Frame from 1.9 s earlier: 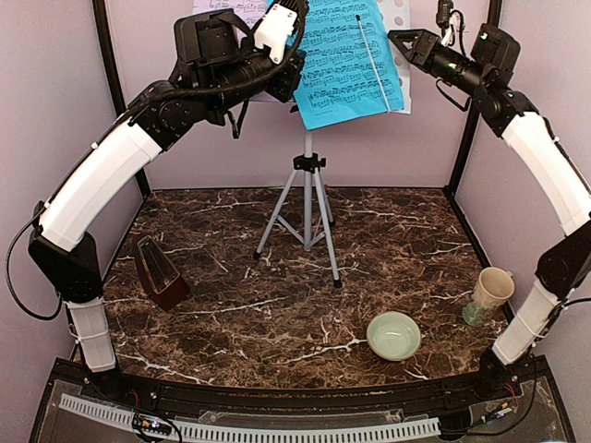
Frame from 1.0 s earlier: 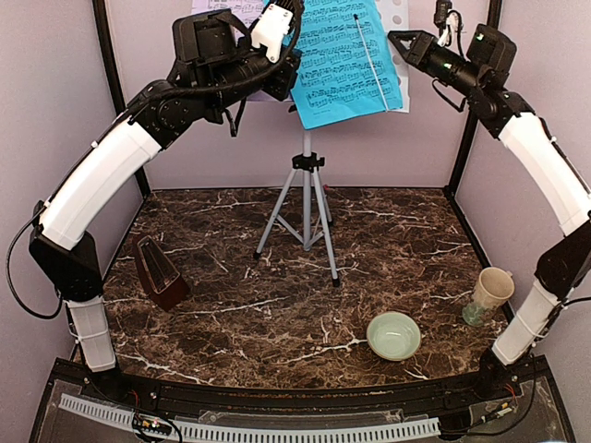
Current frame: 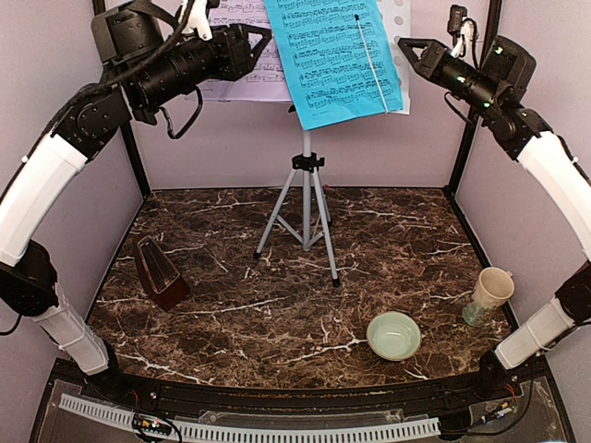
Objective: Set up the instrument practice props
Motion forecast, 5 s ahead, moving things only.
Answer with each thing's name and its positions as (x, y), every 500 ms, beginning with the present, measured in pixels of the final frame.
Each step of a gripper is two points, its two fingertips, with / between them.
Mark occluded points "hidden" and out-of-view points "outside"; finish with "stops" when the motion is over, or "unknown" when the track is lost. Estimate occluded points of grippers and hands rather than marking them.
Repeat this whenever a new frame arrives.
blue sheet music: (338, 56) (338, 56) (338, 56) (338, 56) (342, 54) (345, 54) (347, 53) (350, 51) (353, 49) stops
robot's left gripper: (249, 35)/(271, 36) (275, 60)/(295, 56) (276, 67)/(291, 62) (296, 70)/(297, 70) (300, 65)/(301, 65) (302, 62)/(303, 62) (307, 65)/(308, 65) (309, 61)/(310, 61) (309, 56)/(310, 56) (312, 54)/(313, 54) (314, 52)/(315, 53)
robot's right gripper: (400, 42)/(406, 45) (403, 42)/(409, 45) (400, 48)/(406, 51) (397, 47)/(404, 51) (371, 43)/(378, 47) (365, 44)/(372, 47) (364, 47)/(369, 49) stops

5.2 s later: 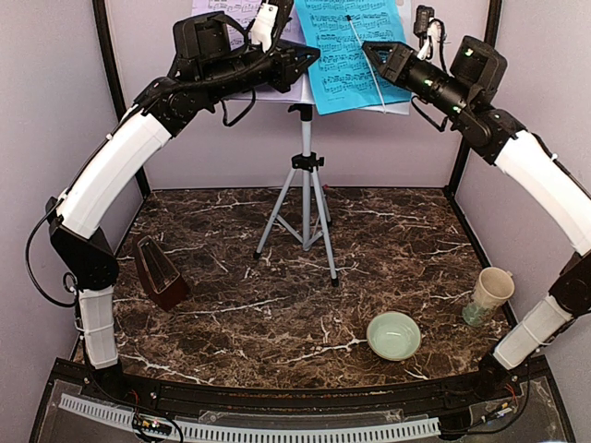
robot's left gripper: (312, 52)/(317, 54) (303, 55)/(316, 60) (296, 51)/(313, 59) (306, 90)/(327, 100) (300, 93)/(322, 102) (298, 95)/(321, 104) (294, 86)/(317, 93) (302, 85)/(323, 87) (300, 86)/(320, 86) (307, 84)/(314, 84) (303, 80)/(303, 80)
robot's right gripper: (365, 45)/(371, 48) (416, 55)/(426, 61) (424, 75)/(431, 81) (414, 81)/(418, 85) (416, 83)/(416, 83) (415, 86)/(415, 86) (414, 89)/(414, 89) (413, 88)/(413, 89) (412, 88)/(412, 89) (410, 89)/(410, 89) (407, 89)/(407, 89)

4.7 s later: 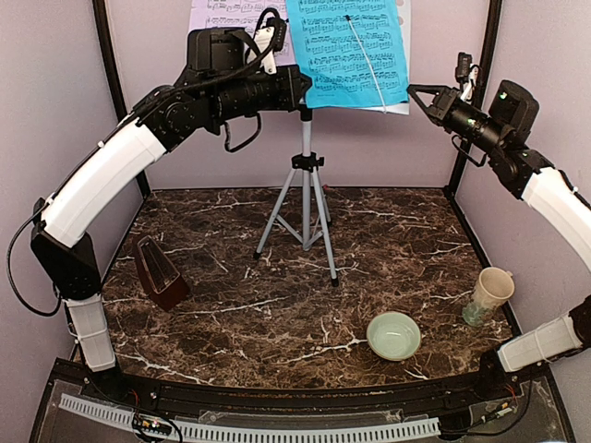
brown wooden metronome: (160, 273) (160, 273) (160, 273) (160, 273) (160, 273) (160, 273) (160, 273) (160, 273) (160, 273) (165, 275) (207, 282)
robot's left gripper: (307, 83)/(308, 83) (300, 73)/(301, 73) (298, 72)/(305, 73) (300, 77)/(320, 80) (271, 73)/(309, 82) (216, 110)/(252, 116) (152, 185)/(187, 177) (124, 236)/(160, 221) (128, 254)/(161, 239) (139, 257)/(161, 248) (187, 259)/(213, 255)
robot's right gripper: (409, 89)/(409, 89) (405, 89)/(405, 89) (404, 93)/(404, 93) (406, 99)/(406, 99) (415, 87)/(426, 96) (416, 108)/(435, 118) (402, 177)/(424, 182) (392, 183)/(413, 190) (390, 182)/(409, 189) stops

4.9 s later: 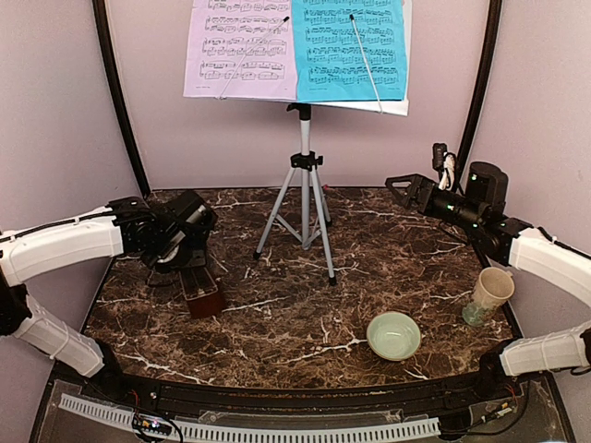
brown wooden metronome: (199, 281) (265, 287) (288, 286) (296, 285) (296, 285) (297, 285) (303, 286) (316, 289) (311, 292) (307, 292) (306, 294)
robot's left gripper: (177, 259)/(202, 255) (247, 264)/(274, 265) (278, 264)/(318, 267) (254, 240)/(292, 244) (211, 253)/(246, 251) (201, 248)/(235, 244) (206, 251)/(239, 251) (234, 280)/(253, 296) (258, 297)/(272, 311) (263, 301)/(282, 329) (269, 303)/(288, 332)
robot's right gripper: (387, 182)/(406, 190) (387, 184)/(406, 190) (383, 190)/(402, 194) (359, 195)/(380, 195) (280, 225)/(320, 226) (280, 257)/(319, 259) (299, 254)/(323, 256) (314, 260)/(333, 255) (308, 264)/(325, 258) (307, 260)/(326, 258) (304, 264)/(324, 262)

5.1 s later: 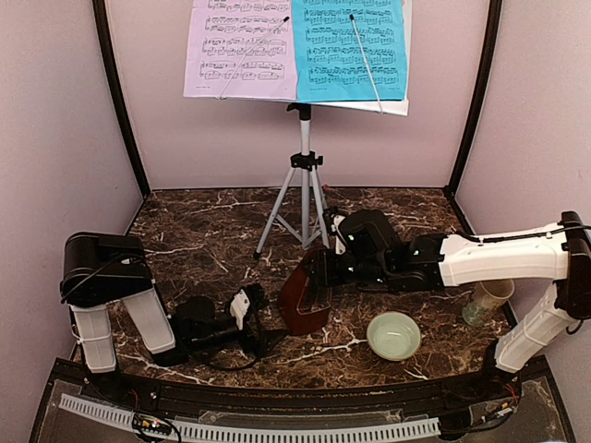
brown wooden metronome: (306, 294) (304, 296) (303, 296) (303, 296) (302, 295) (301, 295) (294, 295) (290, 294) (280, 286) stops
robot's left gripper: (270, 303)/(289, 332) (275, 305)/(293, 331) (276, 305)/(294, 331) (276, 304)/(293, 329) (277, 306)/(293, 329) (275, 305)/(292, 329) (263, 302)/(286, 329) (253, 298)/(277, 322) (227, 274)/(254, 289) (251, 266)/(277, 287) (261, 260)/(295, 273)
robot's right gripper: (303, 265)/(324, 262) (300, 265)/(322, 264) (300, 266)/(322, 264) (299, 266)/(321, 265) (298, 266)/(321, 265) (297, 267)/(319, 265) (285, 269)/(314, 266) (284, 258)/(321, 256) (320, 268)/(349, 266) (331, 271)/(356, 271) (335, 274)/(360, 273)

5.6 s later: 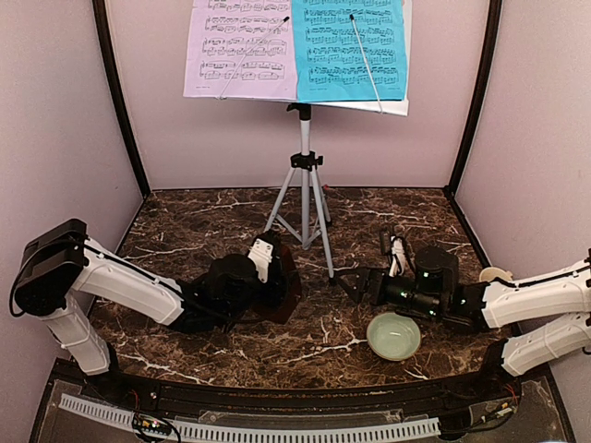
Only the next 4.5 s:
brown wooden metronome: (278, 286) (269, 264) (263, 233) (272, 242) (268, 239) (267, 238) (270, 240) (269, 238) (270, 240) (261, 249)
robot's left gripper: (269, 259)/(295, 272) (267, 223)/(291, 248) (263, 192)/(288, 222) (268, 206)/(292, 237) (266, 200)/(292, 230) (268, 195)/(295, 224) (274, 200)/(301, 231) (271, 197)/(299, 228) (274, 200)/(301, 231) (266, 207)/(295, 236)
robot's right gripper: (336, 274)/(359, 274) (330, 272)/(352, 260) (308, 272)/(326, 256) (283, 270)/(296, 257) (267, 274)/(278, 262) (269, 268)/(279, 259) (278, 259)/(287, 251) (279, 260)/(290, 251) (282, 259)/(287, 254) (284, 261)/(284, 261)

